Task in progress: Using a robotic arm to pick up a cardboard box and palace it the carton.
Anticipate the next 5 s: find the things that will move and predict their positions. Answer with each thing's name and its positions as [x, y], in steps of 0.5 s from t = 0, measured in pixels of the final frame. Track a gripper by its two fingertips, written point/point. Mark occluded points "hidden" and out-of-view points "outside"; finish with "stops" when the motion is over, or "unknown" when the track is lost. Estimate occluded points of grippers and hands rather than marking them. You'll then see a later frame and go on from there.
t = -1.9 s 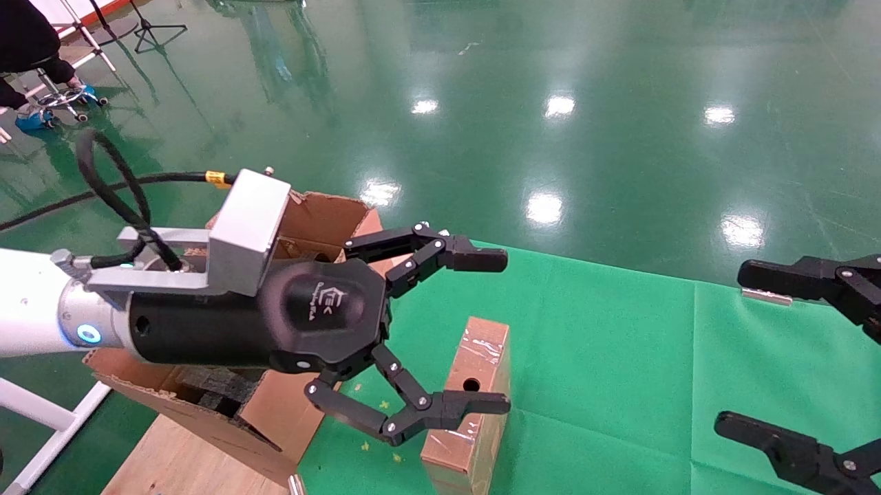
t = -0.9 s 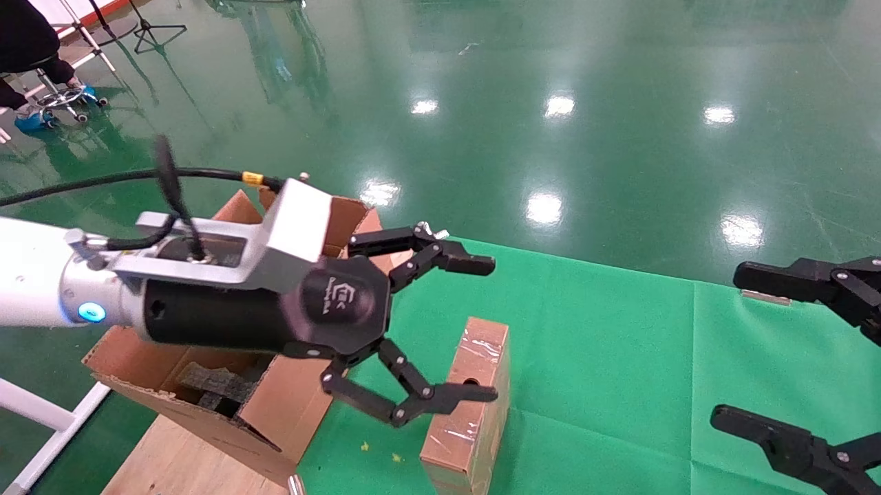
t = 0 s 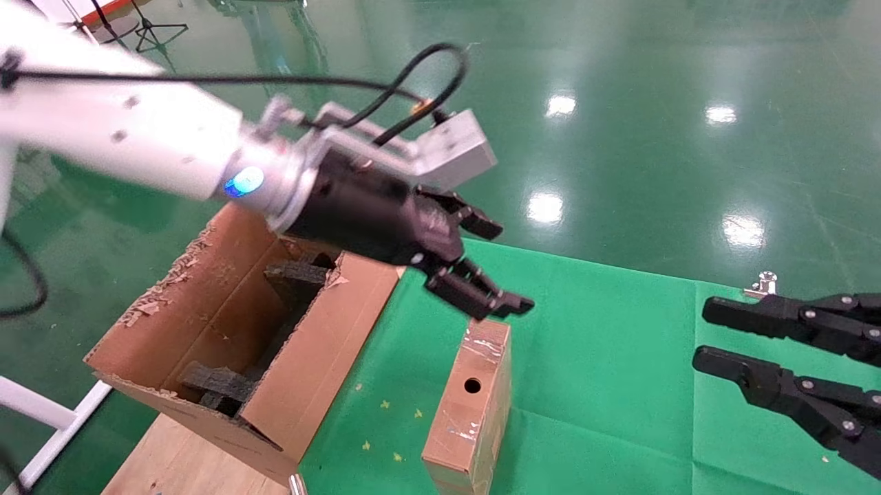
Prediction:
small brown cardboard box: [471, 410] [471, 410] [471, 410] [471, 410] [471, 410] [469, 414] [449, 367] [346, 224] [229, 225] [201, 298] [206, 314]
robot's left gripper: [525, 317]/[510, 248] [510, 338]/[471, 292] [517, 392]/[474, 345] [517, 414]/[478, 362] [515, 414]/[478, 362] [515, 411]/[482, 367] [504, 376]/[486, 351] [389, 177]/[377, 165] [229, 214]/[219, 205] [215, 259]/[205, 251] [211, 288]/[201, 280]
robot's right gripper: [840, 409]/[848, 345] [835, 381]/[837, 366] [835, 377]/[836, 370] [835, 377]/[836, 370] [835, 381]/[837, 366] [838, 403]/[845, 349] [855, 440]/[868, 328] [876, 468]/outside stops

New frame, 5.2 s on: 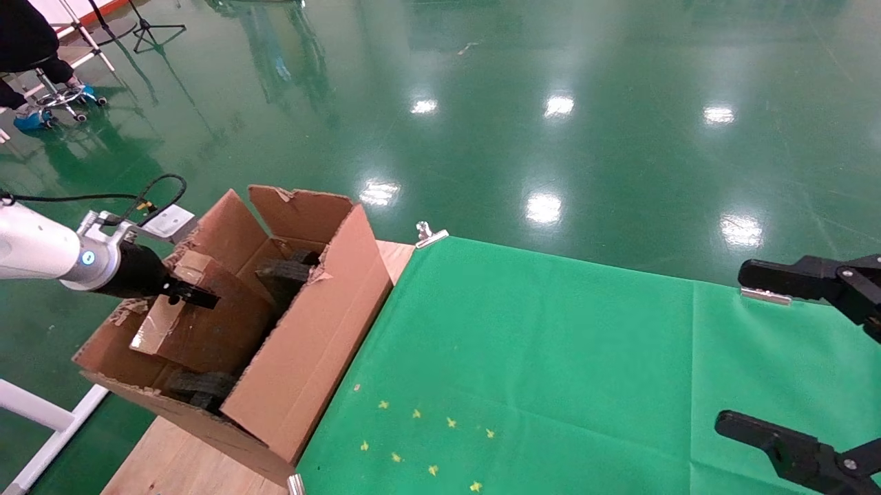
small brown cardboard box: [205, 318] [209, 315] [235, 334] [256, 349] [256, 349] [256, 349] hidden hidden hidden hidden hidden
robot's left gripper: [208, 288]/[198, 281] [209, 288]/[195, 278] [234, 260]/[208, 241] [251, 228]/[219, 201] [317, 236]/[290, 205] [395, 251]/[373, 212] [456, 280]/[440, 223] [496, 347]/[489, 252] [502, 419]/[505, 284] [502, 401]/[503, 276] [502, 395]/[502, 273]

